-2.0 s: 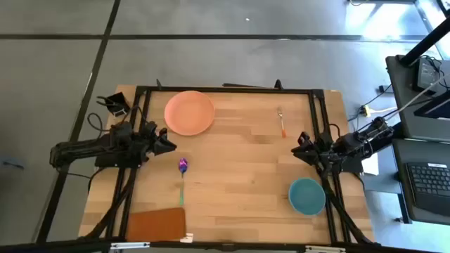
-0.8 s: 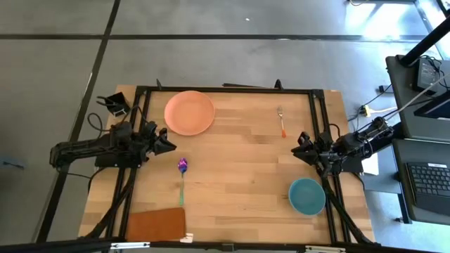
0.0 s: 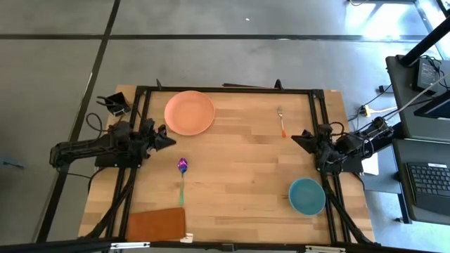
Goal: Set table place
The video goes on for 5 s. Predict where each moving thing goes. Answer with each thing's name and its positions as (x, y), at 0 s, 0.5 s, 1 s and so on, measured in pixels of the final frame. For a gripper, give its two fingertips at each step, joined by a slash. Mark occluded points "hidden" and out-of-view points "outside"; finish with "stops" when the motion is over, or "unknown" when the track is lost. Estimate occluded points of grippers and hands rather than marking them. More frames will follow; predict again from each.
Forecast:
salmon pink plate: (189, 112) (189, 112) (189, 112) (189, 112) (189, 112) (189, 112) (189, 113) (211, 125) (224, 144) (225, 150) (224, 149)
robot's left gripper: (176, 141)/(176, 141) (170, 128)/(169, 129) (176, 104)/(175, 111) (201, 108)/(203, 113) (207, 117)/(210, 122) (208, 122)/(212, 126) (208, 124)/(211, 127) (216, 139)/(216, 139) (227, 174)/(227, 174) (228, 174)/(228, 175) (233, 174)/(234, 179)
robot's right gripper: (294, 138)/(292, 136) (353, 108)/(350, 104) (299, 115)/(298, 109) (260, 115)/(265, 104) (251, 123)/(258, 115) (250, 123)/(257, 115) (250, 123)/(257, 116) (250, 123)/(257, 115) (251, 123)/(257, 115) (250, 125)/(257, 116) (252, 139)/(257, 130)

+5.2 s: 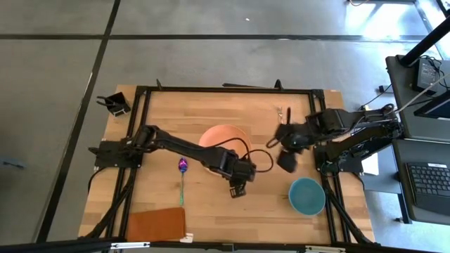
teal bowl: (307, 196) (307, 196) (307, 196) (303, 197) (278, 182) (245, 151) (228, 145) (225, 148) stops
robot's left gripper: (239, 175)/(241, 180) (254, 166)/(255, 171) (256, 164)/(257, 168) (256, 160)/(257, 164) (239, 144)/(240, 146) (200, 98)/(204, 104) (191, 80)/(195, 86) (186, 73)/(191, 79) stops
robot's right gripper: (279, 160)/(282, 151) (301, 186)/(305, 177) (305, 185)/(308, 177) (306, 182)/(307, 180) (289, 171)/(289, 171) (255, 137)/(255, 137) (237, 143)/(237, 143) (237, 144)/(237, 144) (232, 141)/(233, 141) stops

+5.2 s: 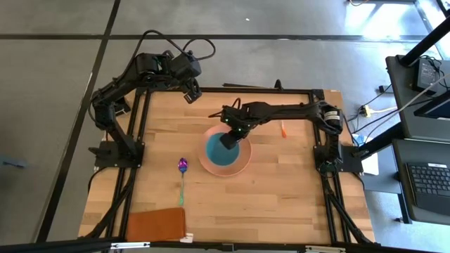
robot's left gripper: (186, 73)/(191, 80) (186, 73)/(191, 80) (186, 73)/(191, 80) (186, 73)/(191, 80) (186, 73)/(191, 80) (186, 73)/(191, 80) (186, 73)/(192, 80) (188, 72)/(194, 78) (208, 83)/(212, 89) (209, 102)/(212, 108) (215, 106)/(218, 113)
robot's right gripper: (232, 140)/(233, 140) (235, 142)/(236, 142) (237, 142)/(238, 141) (237, 142)/(238, 141) (236, 141)/(237, 141) (230, 142)/(235, 138) (227, 136)/(232, 132) (230, 156)/(234, 150) (253, 161)/(258, 155) (260, 130)/(267, 126) (268, 137)/(275, 133)

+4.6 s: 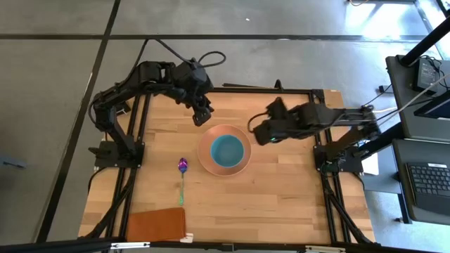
orange-handled fork: hidden hidden (282, 122) (282, 122) (282, 122) (282, 122) (282, 122) (281, 122) (277, 123) (271, 132) (265, 142)
robot's left gripper: (210, 104)/(213, 110) (218, 103)/(220, 110) (220, 95)/(223, 102) (213, 94)/(217, 100) stops
robot's right gripper: (265, 125)/(272, 121) (268, 138)/(275, 134) (284, 133)/(291, 130) (281, 123)/(288, 122) (279, 124)/(286, 124) (278, 123)/(285, 123) (277, 121)/(284, 121) (281, 122)/(282, 122) (275, 123)/(275, 123) (266, 135)/(266, 135) (262, 141)/(262, 141)

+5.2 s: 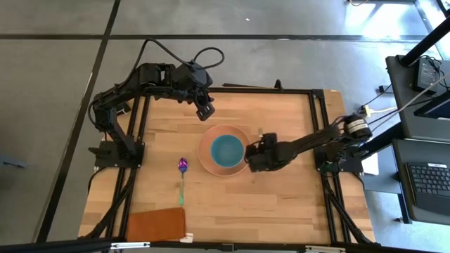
robot's left gripper: (209, 93)/(213, 100) (209, 93)/(213, 100) (209, 93)/(213, 100) (209, 93)/(213, 100) (209, 93)/(213, 100) (199, 122)/(204, 127) (184, 164)/(191, 166) (178, 184)/(184, 185) (174, 182)/(181, 183) (177, 181)/(184, 181) (179, 183)/(185, 183)
robot's right gripper: (262, 146)/(262, 146) (262, 152)/(262, 152) (261, 153)/(263, 153) (260, 153)/(265, 153) (263, 157)/(268, 155) (254, 150)/(259, 146) (247, 129)/(250, 123) stops

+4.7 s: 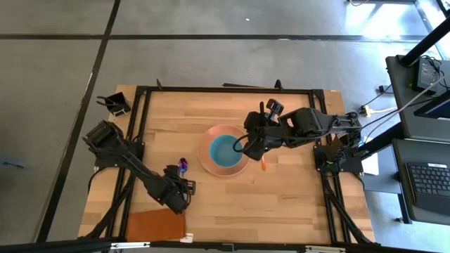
iridescent spoon: (182, 181) (180, 181) (181, 182) (182, 184) (194, 163) (203, 146) (207, 152) (211, 152) (216, 151) stops
robot's left gripper: (179, 183)/(186, 183) (180, 183)/(183, 183) (183, 185)/(183, 185) (181, 190)/(181, 190) (193, 168)/(193, 168) (201, 143)/(201, 143) (205, 155)/(205, 155) (208, 153)/(208, 153) (215, 152)/(215, 152) stops
robot's right gripper: (247, 128)/(250, 122) (247, 128)/(250, 122) (247, 128)/(250, 122) (247, 128)/(250, 122) (255, 132)/(258, 126) (264, 162)/(265, 155) (264, 161)/(265, 154) (263, 158)/(264, 151) stops

